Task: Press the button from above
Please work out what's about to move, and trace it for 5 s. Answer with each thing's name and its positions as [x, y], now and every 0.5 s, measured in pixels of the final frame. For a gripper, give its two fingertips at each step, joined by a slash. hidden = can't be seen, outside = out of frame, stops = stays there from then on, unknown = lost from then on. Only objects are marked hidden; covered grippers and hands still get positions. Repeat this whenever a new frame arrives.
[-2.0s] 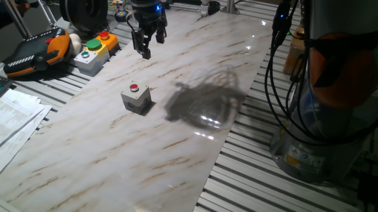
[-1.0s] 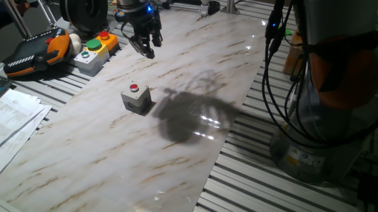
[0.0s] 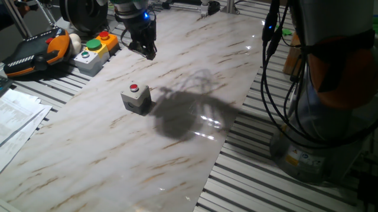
gripper: [151, 56]/[151, 56] [152, 59]/[152, 59] [151, 68]/[151, 68] [154, 71]/[154, 71] [153, 70]/[153, 70] [145, 74]/[145, 74] [143, 74]/[143, 74] [142, 73]/[142, 73] stops

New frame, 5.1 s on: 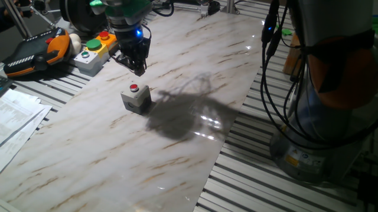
gripper: [140, 72]/[140, 72] [139, 72]/[139, 72] [138, 71]/[138, 71] [138, 71]/[138, 71] [137, 70]/[137, 70] [135, 71]/[135, 71] [132, 74]/[132, 74] [131, 78]/[131, 78] [129, 81]/[134, 77] [129, 81]/[139, 72] [133, 82]/[143, 72]

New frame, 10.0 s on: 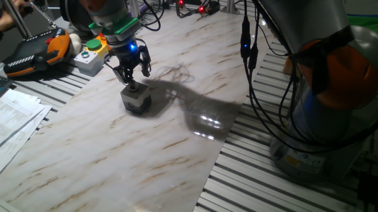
gripper: [135, 86]/[146, 76] [135, 86]/[146, 76] [135, 87]/[146, 76] [135, 87]/[147, 77] [135, 84]/[146, 74] [135, 80]/[145, 70] [135, 73]/[142, 67] [139, 64]/[139, 64] [139, 65]/[139, 65] [139, 62]/[139, 62] [142, 56]/[142, 56]

